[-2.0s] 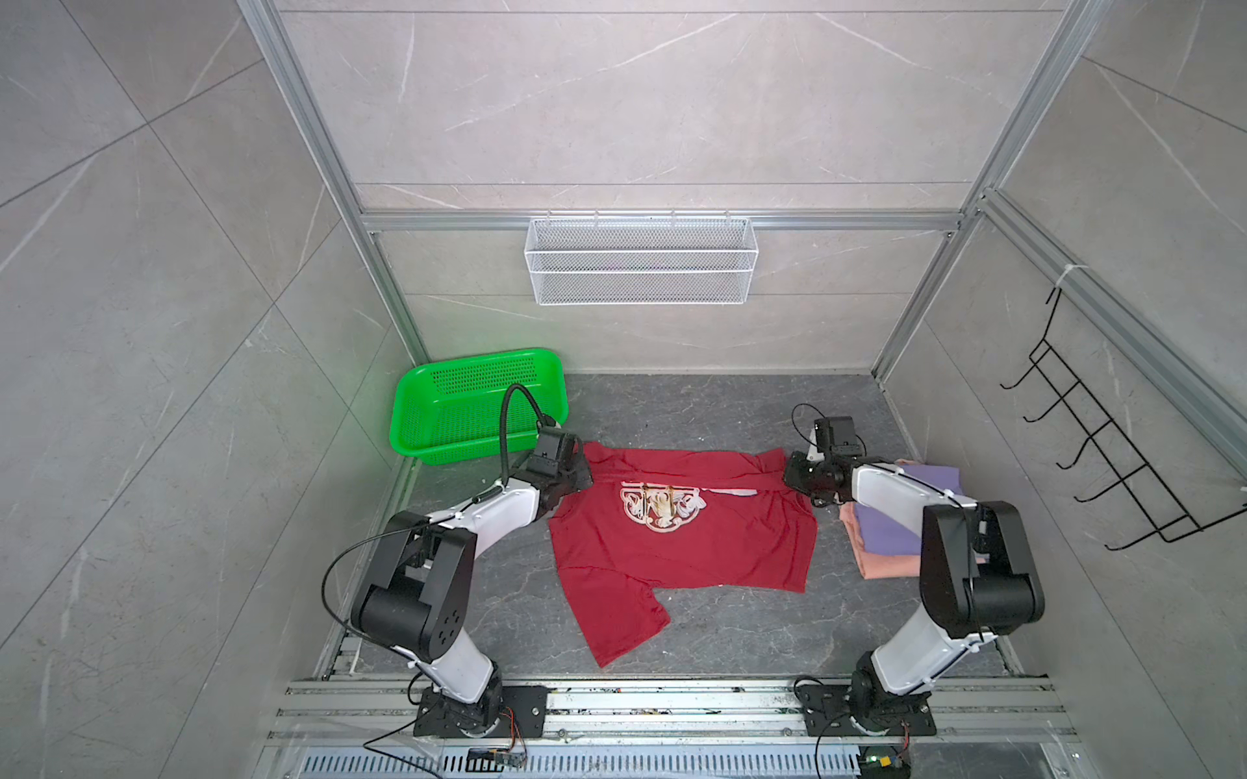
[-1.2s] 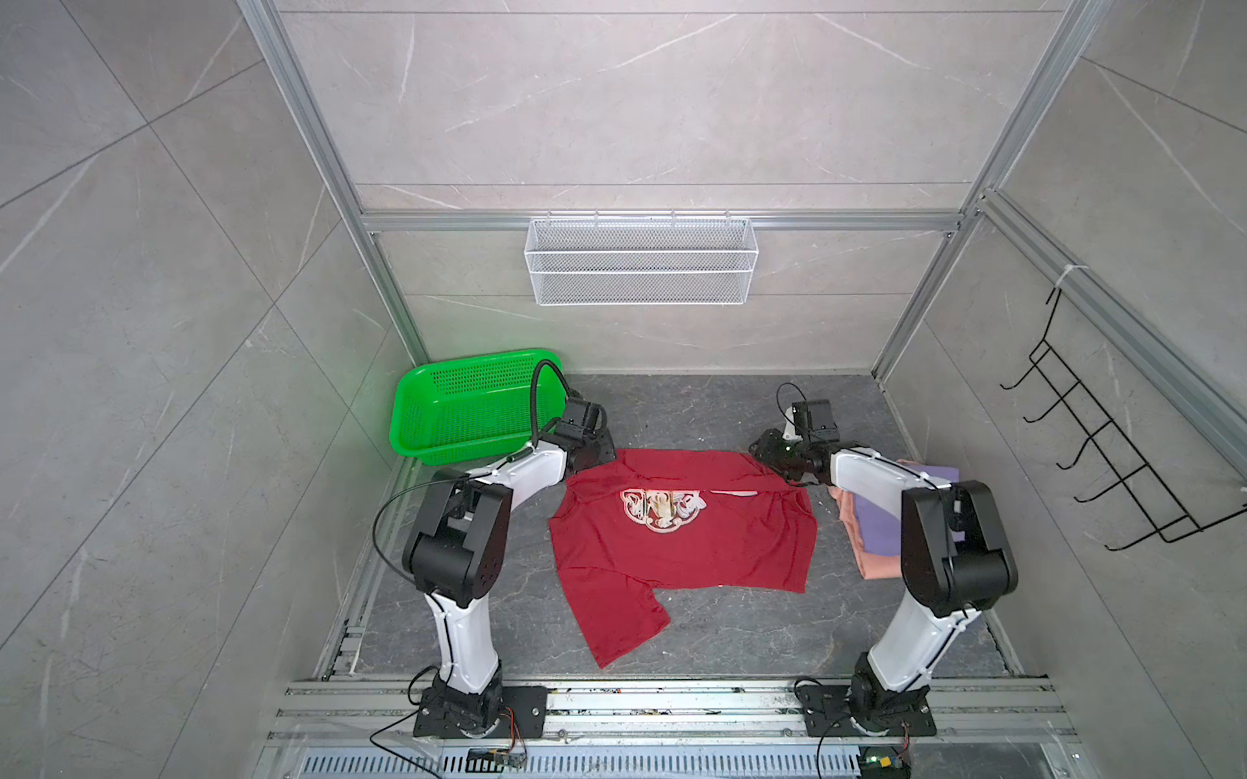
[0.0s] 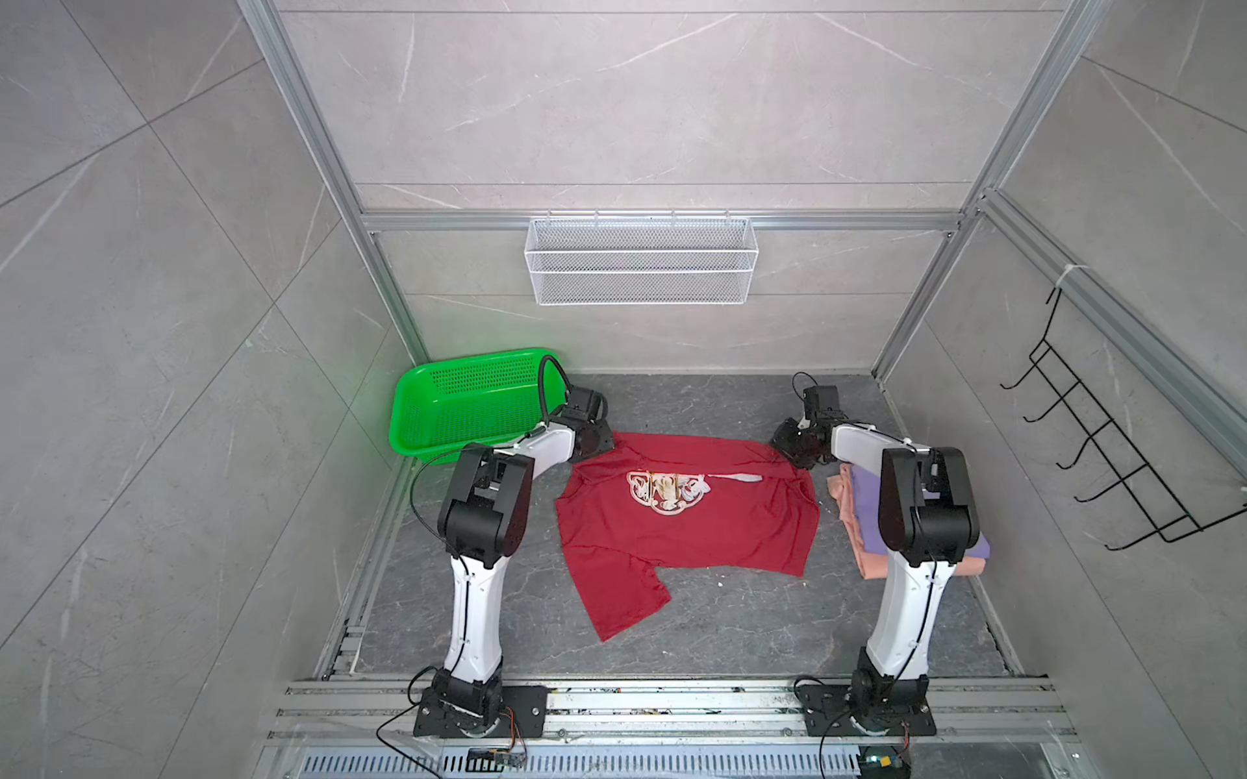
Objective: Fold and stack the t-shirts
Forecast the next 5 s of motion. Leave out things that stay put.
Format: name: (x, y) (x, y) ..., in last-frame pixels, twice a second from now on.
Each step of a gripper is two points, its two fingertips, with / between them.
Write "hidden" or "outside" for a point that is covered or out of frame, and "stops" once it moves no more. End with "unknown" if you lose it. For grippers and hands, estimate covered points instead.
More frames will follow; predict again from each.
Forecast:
red t-shirt: (678, 514) (678, 514) (678, 514) (678, 514) (678, 515) (677, 518) (679, 512) (684, 498) (686, 490) stops
left gripper: (604, 450)/(612, 444) (593, 478)/(601, 467) (590, 542)/(601, 528) (598, 619)/(614, 603) (601, 635)/(616, 621) (596, 635)/(607, 625) (600, 584)/(607, 576) (603, 506)/(610, 499) (596, 470)/(602, 464) (592, 465)/(599, 458) (591, 460)/(600, 451)
right gripper: (776, 450)/(772, 442) (786, 474)/(786, 462) (793, 516)/(797, 500) (792, 559)/(798, 545) (792, 571)/(796, 560) (795, 579)/(799, 570) (793, 562)/(797, 554) (790, 529)/(794, 521) (785, 502)/(789, 494) (781, 490)/(783, 483) (778, 474)/(781, 463)

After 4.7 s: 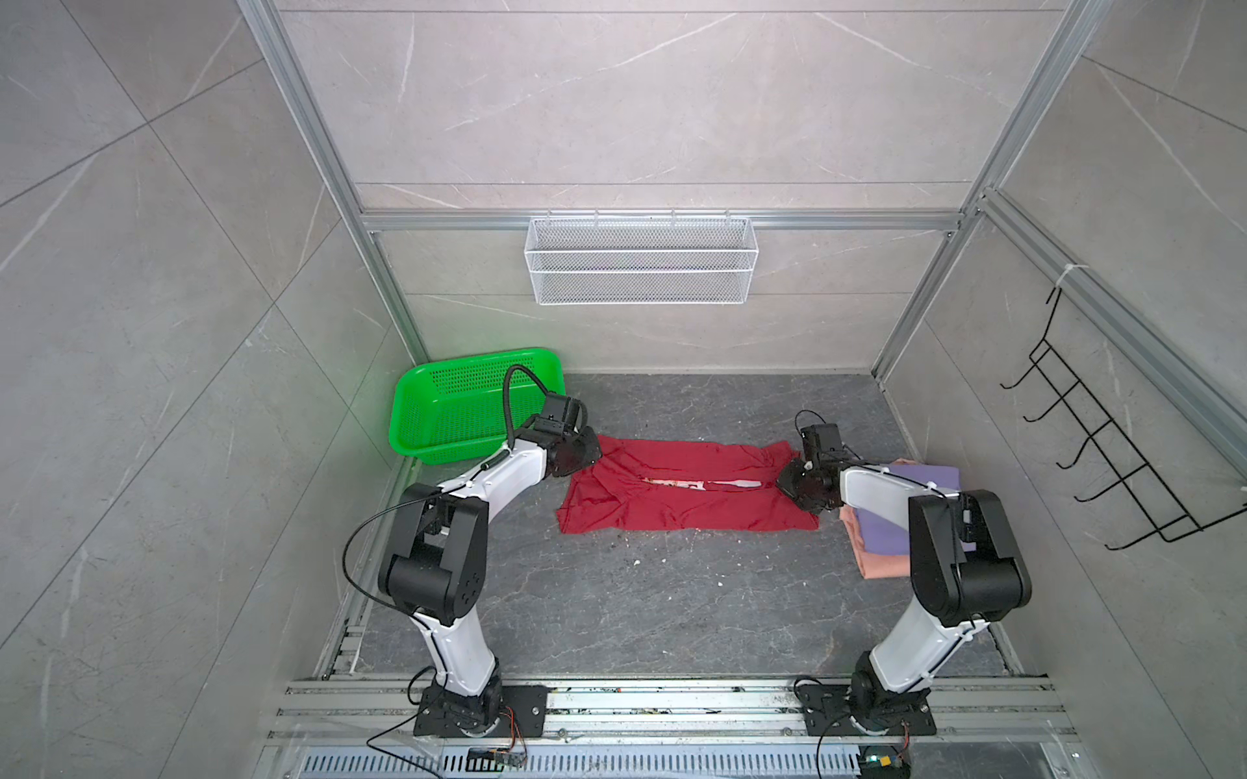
red t-shirt: (686, 487) (686, 487) (686, 487) (683, 491) (679, 497) (672, 510) stops
left gripper: (590, 464)/(598, 456) (592, 458)/(602, 446) (612, 491)/(623, 481) (638, 449)/(646, 440) (660, 415)/(665, 407) (664, 415)/(670, 407) (665, 418)/(672, 410) (650, 467)/(661, 451) (632, 601)/(642, 584) (630, 617)/(639, 605) (631, 619)/(637, 612)
right gripper: (779, 487)/(781, 479) (777, 464)/(781, 450) (742, 462)/(738, 450) (713, 499)/(714, 490) (687, 536)/(691, 527) (676, 565)/(678, 555) (692, 566)/(692, 554) (723, 544)/(727, 523) (734, 580)/(738, 564) (735, 600)/(737, 586) (727, 613)/(729, 604)

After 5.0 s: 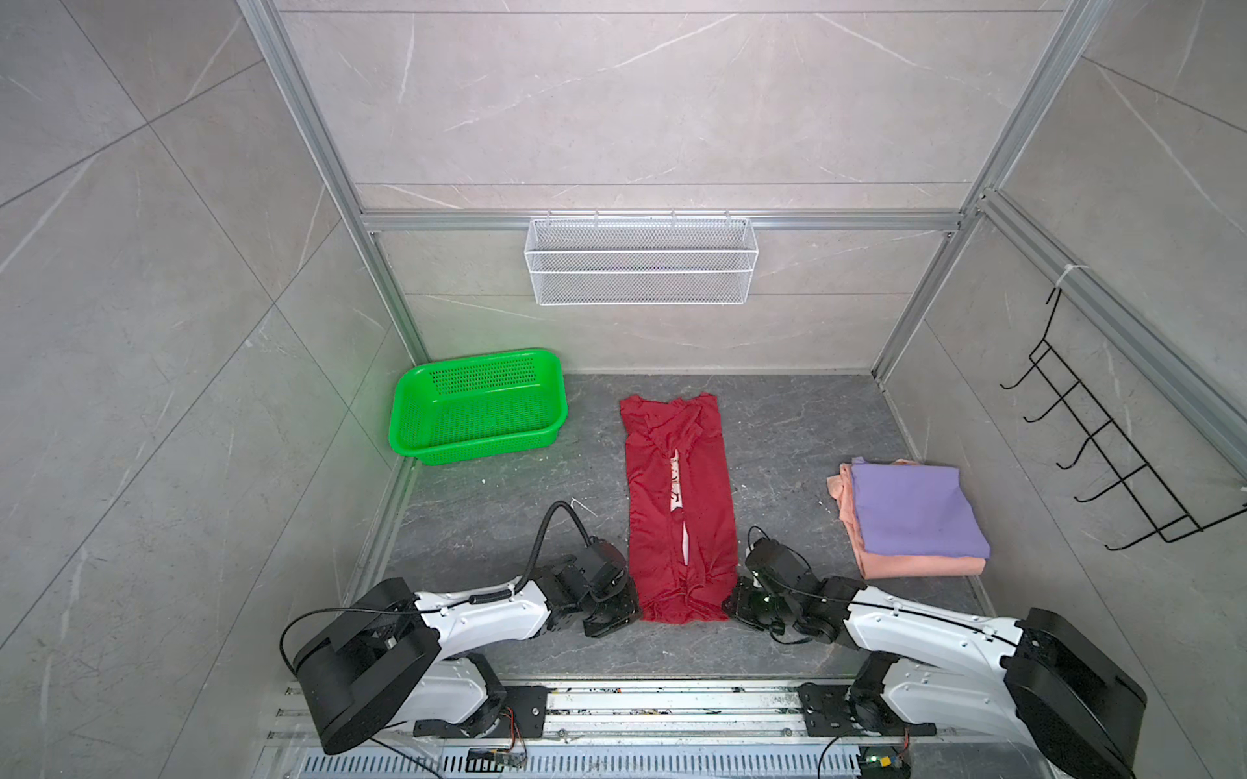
red t-shirt: (682, 510) (682, 518) (681, 491) (680, 475) (680, 474) (680, 473) (680, 473) (680, 473) (680, 485) (680, 494) (680, 496)
left gripper: (631, 619)/(637, 612) (631, 623)/(637, 615) (638, 538)/(644, 530) (635, 481)/(641, 472) (633, 469)/(641, 459) (631, 462)/(641, 448) (623, 539)/(633, 526) (629, 536)/(637, 524) (627, 551)/(633, 542) (628, 546)/(634, 539) (634, 510)/(640, 502)
right gripper: (727, 613)/(729, 604) (729, 613)/(731, 606) (715, 542)/(718, 535) (712, 490)/(715, 482) (724, 469)/(726, 456) (740, 467)/(738, 454) (736, 551)/(738, 538) (719, 538)/(725, 526) (721, 552)/(726, 543) (721, 551)/(725, 544) (718, 527)/(722, 520)

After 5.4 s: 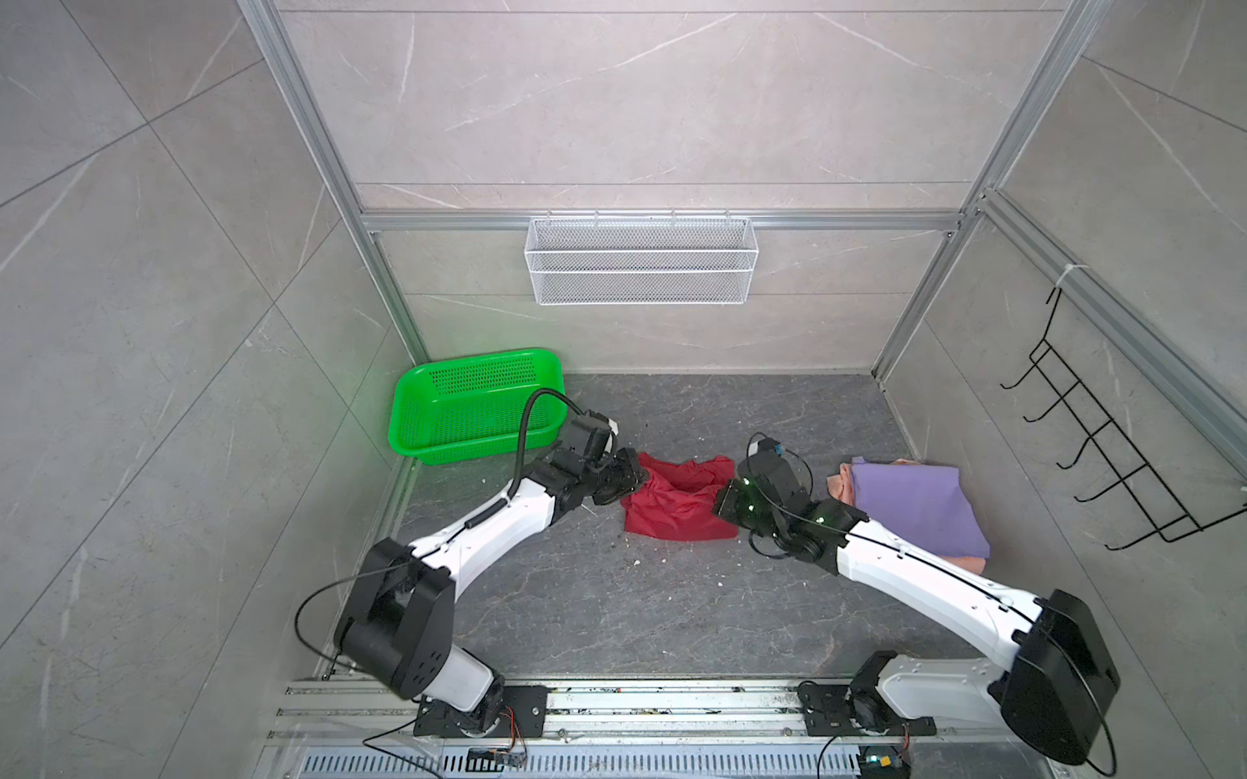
left gripper: (639, 481)/(645, 473) (635, 460)/(641, 452) (626, 452)/(635, 439) (653, 453)/(669, 437) (666, 463)/(682, 449) (652, 465)/(668, 452) (643, 464)/(658, 449) (630, 473)/(644, 459) (622, 477)/(635, 463) (627, 522)/(637, 510) (636, 522)/(644, 510)
right gripper: (715, 508)/(719, 501) (715, 469)/(719, 462) (722, 449)/(720, 435) (717, 456)/(718, 440) (701, 460)/(705, 444) (696, 456)/(698, 442) (700, 457)/(704, 444) (719, 467)/(724, 452) (719, 481)/(725, 466) (698, 536)/(708, 523) (682, 530)/(691, 518)

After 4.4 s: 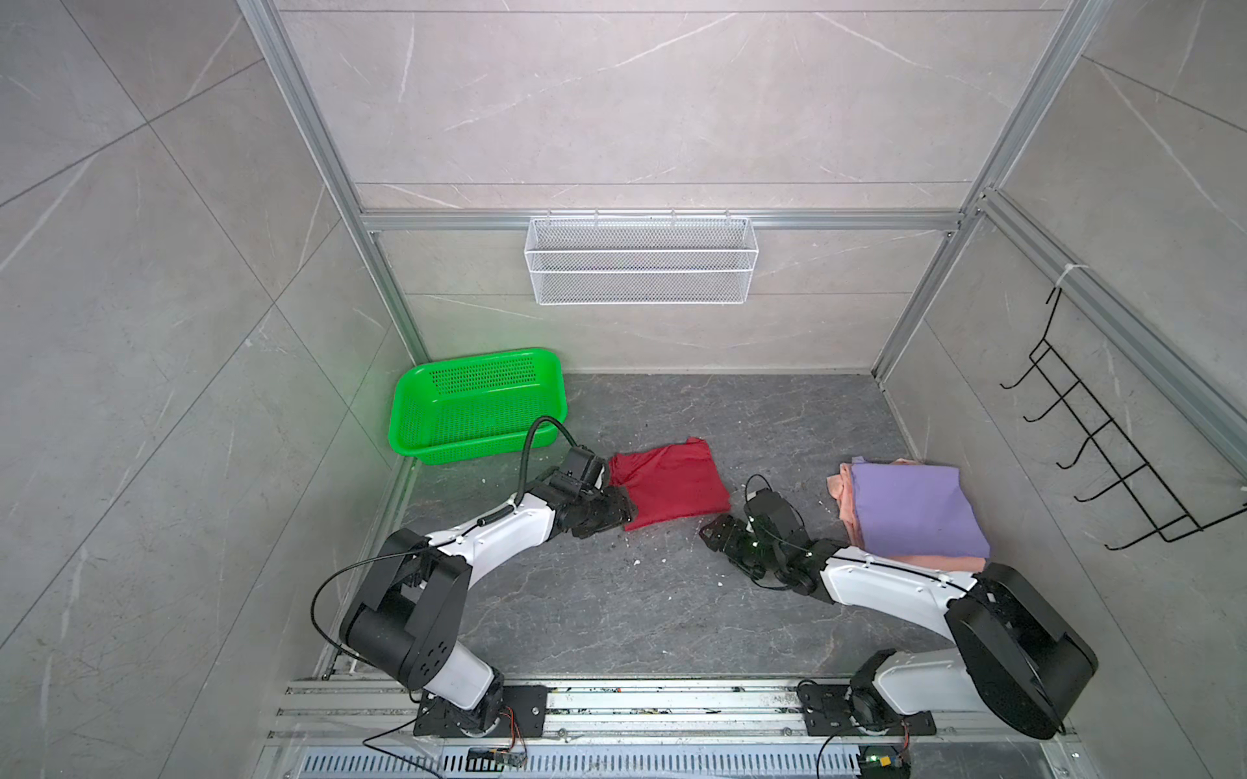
red t-shirt: (668, 483) (670, 482) (672, 479) (674, 475) (677, 479) (675, 485) (673, 491) (673, 497) (688, 483) (760, 442) (829, 419)
left gripper: (625, 522)/(635, 510) (634, 522)/(643, 510) (640, 518)/(648, 507) (641, 509)/(649, 499) (647, 519)/(655, 509) (649, 528)/(658, 517) (636, 524)/(642, 507) (622, 522)/(622, 498) (633, 524)/(641, 502) (643, 509)/(652, 489) (650, 500)/(659, 480)
right gripper: (701, 538)/(711, 524) (686, 531)/(694, 519) (671, 519)/(682, 509) (666, 504)/(681, 496) (666, 495)/(682, 488) (669, 503)/(682, 496) (674, 512)/(683, 506) (680, 519)/(685, 513) (699, 485)/(703, 477) (758, 428)/(762, 421) (821, 396)/(825, 390)

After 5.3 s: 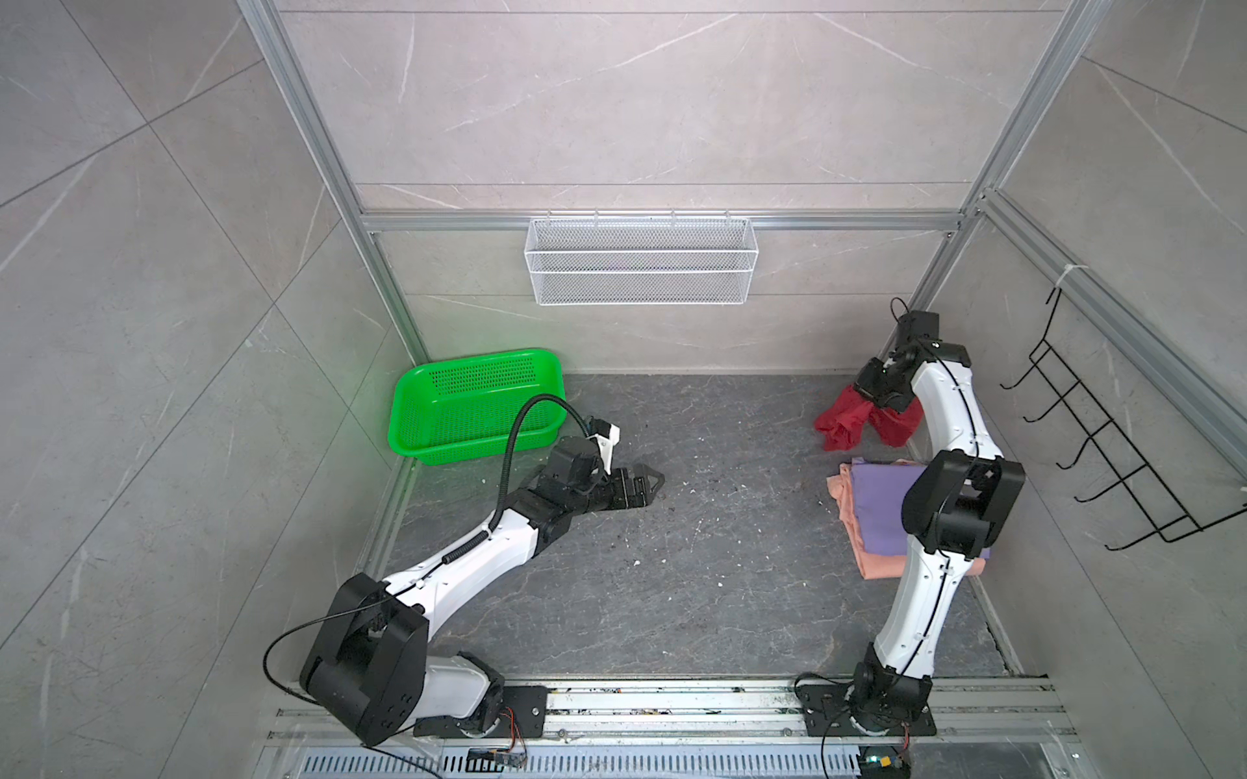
red t-shirt: (869, 415) (898, 450) (900, 456) (908, 448) (905, 460) (903, 478) (909, 488) (912, 493) stops
right gripper: (861, 389)/(865, 384) (894, 427)/(898, 421) (902, 438)/(906, 432) (914, 422)/(917, 416) (911, 444)/(915, 438) (909, 479)/(913, 472) (916, 495)/(922, 485) (922, 499)/(931, 486) (935, 489)/(949, 473) (921, 507)/(933, 492) (912, 518)/(924, 502)

